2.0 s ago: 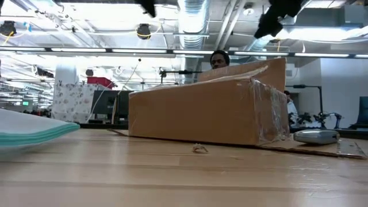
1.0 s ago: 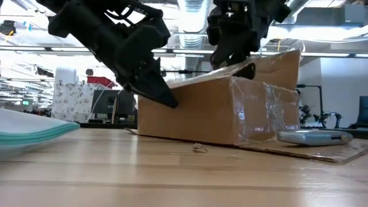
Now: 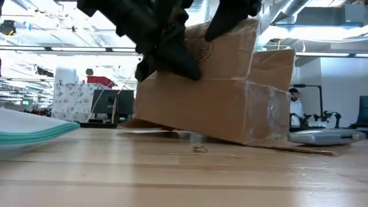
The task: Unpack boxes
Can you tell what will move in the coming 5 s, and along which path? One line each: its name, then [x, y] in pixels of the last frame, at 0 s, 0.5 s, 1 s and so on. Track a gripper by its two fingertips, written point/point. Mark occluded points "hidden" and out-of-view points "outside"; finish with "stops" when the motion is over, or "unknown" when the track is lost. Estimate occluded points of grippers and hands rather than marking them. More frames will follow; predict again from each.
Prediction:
brown cardboard box: [215, 90] [195, 83] [203, 86] [208, 87] [210, 85] [208, 81] [211, 79] [214, 77] [216, 76] [217, 79] [216, 86]
silver utility knife: [326, 137] [321, 136] [350, 139] [362, 140] hidden hidden hidden hidden hidden hidden hidden
robot's left gripper: [199, 78]/[199, 78] [172, 20]/[172, 20] outside [160, 76]/[160, 76] [180, 85]/[180, 85] [177, 108]/[177, 108] [178, 107]/[178, 107] [178, 106]/[178, 106] [177, 71]/[178, 69] [209, 72]/[211, 67] [218, 73]/[221, 69]
robot's right gripper: [206, 39]/[206, 39] [214, 40]/[214, 40] [219, 32]/[219, 32] [222, 47]/[222, 47] [224, 43]/[224, 43] [237, 57]/[237, 57] [243, 80]/[242, 81] outside [308, 44]/[303, 53] [312, 95]/[307, 98] [297, 94]/[294, 97]

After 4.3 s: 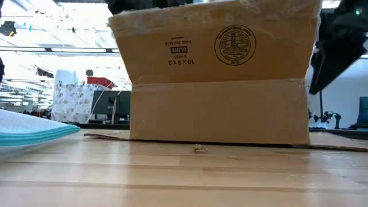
brown cardboard box: [217, 76] [217, 83] [216, 90] [216, 91] [222, 69] [203, 70] [199, 78] [202, 78] [203, 78] [201, 77] [189, 77]
robot's left gripper: [202, 47]/[203, 39] [224, 91]/[228, 86] [209, 91]/[211, 89] [220, 109]/[222, 110] [232, 93]/[235, 93] [261, 48]/[264, 45] [266, 73]/[270, 71] [261, 81]/[264, 79] [257, 86]/[260, 84] [256, 87]/[259, 85] [219, 45]/[220, 42]
robot's right gripper: [317, 87]/[312, 91] [297, 93]/[294, 96] [292, 94]/[290, 98] [282, 97]/[281, 100] [286, 99]/[283, 102] [266, 81]/[264, 87] [268, 89]/[266, 93] [281, 17]/[277, 29] [279, 50]/[276, 56] [297, 100]/[294, 102] [285, 62]/[283, 71]

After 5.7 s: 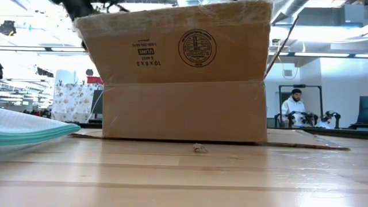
brown cardboard box: [182, 77] [187, 79] [193, 81] [200, 80] [208, 77] [209, 80] [210, 82] stops
robot's left gripper: [123, 71]/[123, 69] [136, 93]/[136, 91] [133, 71]/[132, 69] [118, 100]/[118, 99] [136, 100]/[136, 98] [153, 109]/[153, 107] [134, 65]/[133, 61] [156, 10]/[156, 5] [187, 58]/[189, 56] [181, 84]/[182, 84] [179, 60]/[179, 60]
robot's right gripper: [224, 29]/[225, 40] [187, 99]/[192, 100] [191, 62]/[196, 68] [196, 102]/[200, 102] [163, 70]/[170, 73] [153, 71]/[161, 73] [162, 64]/[168, 66] [227, 30]/[228, 34] [273, 35]/[273, 38] [295, 53]/[294, 56] [304, 42]/[300, 50]

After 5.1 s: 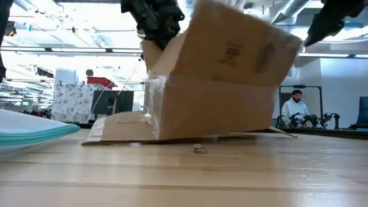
brown cardboard box: [210, 83] [214, 85] [214, 87] [205, 89] [183, 92] [150, 108] [119, 121] [132, 113] [171, 125] [211, 137] [213, 141]
robot's left gripper: [176, 61]/[176, 61] [179, 46]/[181, 43] [131, 61]/[133, 61] [164, 94]/[165, 93] [181, 88]/[182, 86] [197, 95]/[198, 93] [208, 116]/[209, 115] [153, 89]/[152, 87] [193, 110]/[194, 108] [222, 137]/[224, 136] [224, 127]/[226, 126]
robot's right gripper: [309, 35]/[304, 45] [310, 46]/[307, 54] [305, 73]/[305, 80] [279, 104]/[285, 110] [240, 118]/[249, 123] [230, 127]/[238, 133] [258, 80]/[261, 89] [261, 83]/[262, 90] [263, 88]/[264, 95] [237, 89]/[239, 94] [213, 138]/[217, 138]

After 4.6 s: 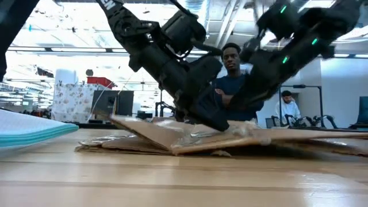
brown cardboard box: [219, 139] [211, 142] [205, 141] [202, 135] stops
robot's left gripper: [222, 132]/[225, 130] [224, 127]/[226, 125] [219, 83]/[220, 80] [189, 38]/[189, 38] [167, 57]/[167, 57] [162, 49]/[162, 49] [149, 28]/[149, 28] [131, 11]/[131, 11] [127, 4]/[127, 4] [111, 4]/[111, 4] [96, 4]/[96, 4]
robot's right gripper: [230, 102]/[233, 105] [211, 144]/[215, 144] [225, 93]/[226, 97] [280, 73]/[280, 74] [299, 57]/[299, 57] [298, 60]/[298, 60] [292, 53]/[292, 53] [297, 64]/[297, 64] [298, 57]/[297, 57] [296, 49]/[295, 50] [295, 50]/[295, 50]

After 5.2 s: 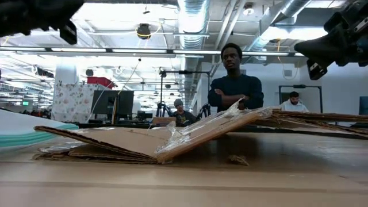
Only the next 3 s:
robot's left gripper: outside [91, 34]/[91, 34] [90, 44]/[90, 44] [90, 48]/[90, 48] stops

